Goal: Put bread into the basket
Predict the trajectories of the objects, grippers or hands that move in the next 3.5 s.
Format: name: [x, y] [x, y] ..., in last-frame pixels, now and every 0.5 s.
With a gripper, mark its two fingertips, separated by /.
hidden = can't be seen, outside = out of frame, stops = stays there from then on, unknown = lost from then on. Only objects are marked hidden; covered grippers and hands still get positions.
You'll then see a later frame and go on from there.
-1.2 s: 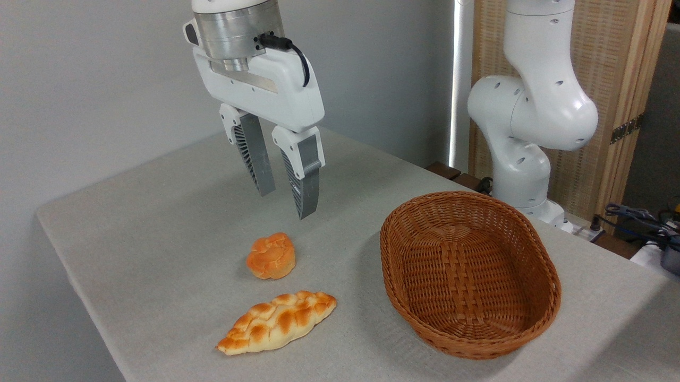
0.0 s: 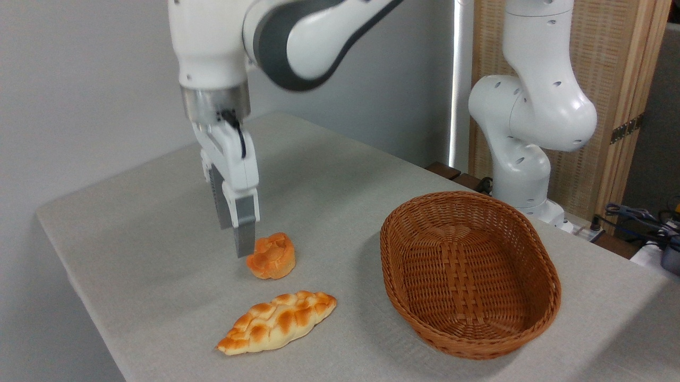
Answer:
round orange bread roll: [271, 257] [271, 257] [274, 256] [304, 224] [368, 224] [438, 235] stops
robot gripper: [227, 227]/[246, 255] [253, 244]/[269, 272] [273, 251]/[282, 263] [305, 219]/[314, 229] [367, 220]/[375, 231] [435, 231]/[442, 243] [396, 212]/[413, 238] [274, 171]/[308, 202]

